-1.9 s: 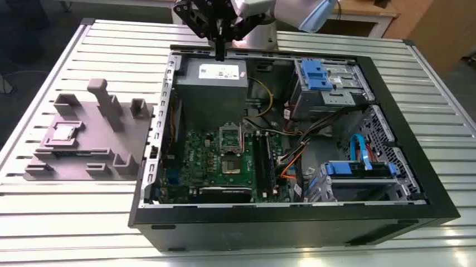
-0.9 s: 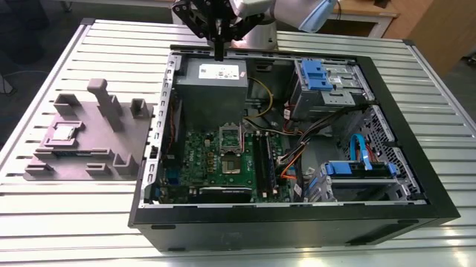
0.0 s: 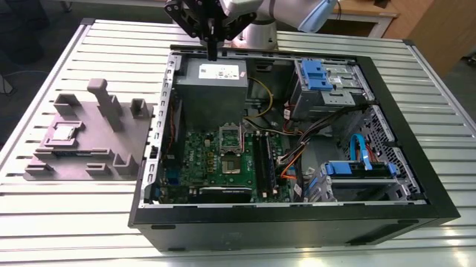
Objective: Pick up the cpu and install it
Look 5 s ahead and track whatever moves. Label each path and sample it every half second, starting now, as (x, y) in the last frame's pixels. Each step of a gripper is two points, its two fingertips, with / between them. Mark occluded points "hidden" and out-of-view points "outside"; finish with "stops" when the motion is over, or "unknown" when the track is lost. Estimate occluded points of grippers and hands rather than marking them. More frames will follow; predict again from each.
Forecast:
gripper: (214, 60)/(214, 60) (212, 60)/(212, 60) (211, 60)/(211, 60) (210, 60)/(210, 60) (209, 60)/(209, 60) (208, 60)/(208, 60) (207, 60)/(207, 60) (207, 60)/(207, 60) (206, 60)/(206, 60) (205, 60)/(205, 60) (201, 60)/(201, 60)

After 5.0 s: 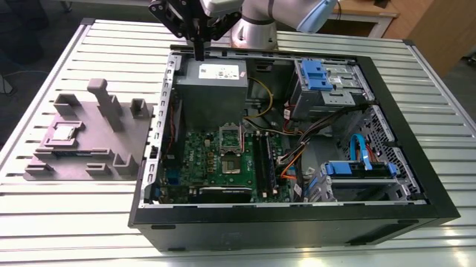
gripper: (201, 60)/(201, 60) (200, 60)/(200, 60) (199, 60)/(199, 60) (198, 60)/(198, 60) (196, 60)/(196, 60) (194, 60)/(194, 60) (192, 60)/(192, 60) (191, 61)/(191, 61) stops

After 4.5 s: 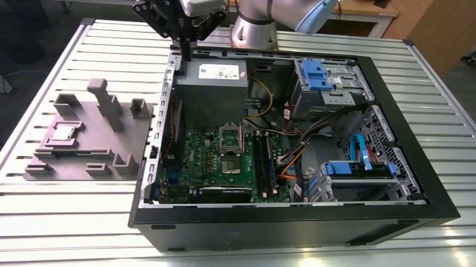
gripper: (189, 61)/(189, 61) (188, 61)/(188, 61) (187, 61)/(187, 61) (185, 61)/(185, 61) (184, 61)/(184, 61) (183, 61)/(183, 61) (182, 61)/(182, 61) stops

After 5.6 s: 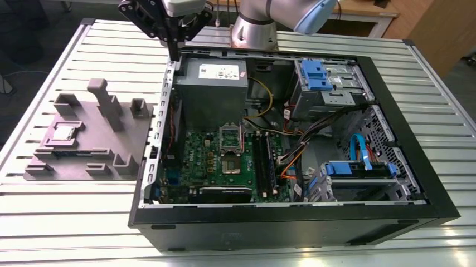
gripper: (177, 61)/(177, 61) (177, 61)/(177, 61) (173, 61)/(173, 61) (172, 61)/(172, 61) (170, 61)/(170, 61) (168, 61)/(168, 61) (167, 61)/(167, 61) (161, 62)/(161, 62) stops

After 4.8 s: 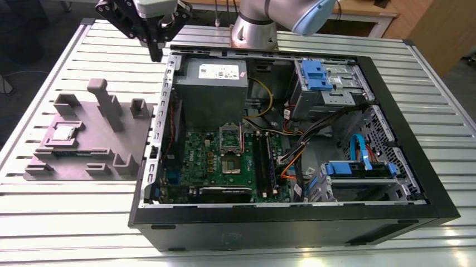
gripper: (159, 62)/(159, 62) (158, 62)/(158, 62) (157, 62)/(157, 62) (157, 62)/(157, 62) (156, 62)/(156, 62) (155, 62)/(155, 62) (154, 62)/(154, 62) (152, 62)/(152, 62) stops

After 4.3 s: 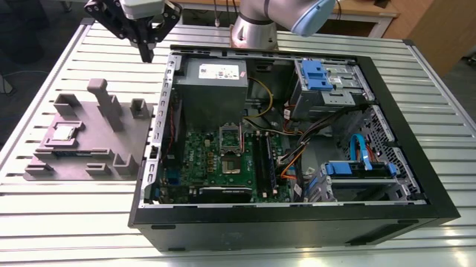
gripper: (150, 62)/(150, 62) (149, 62)/(149, 62) (148, 62)/(148, 62) (147, 63)/(147, 62) (145, 62)/(145, 62) (142, 62)/(142, 62) (138, 62)/(138, 62) (138, 62)/(138, 62) (137, 62)/(137, 62) stops

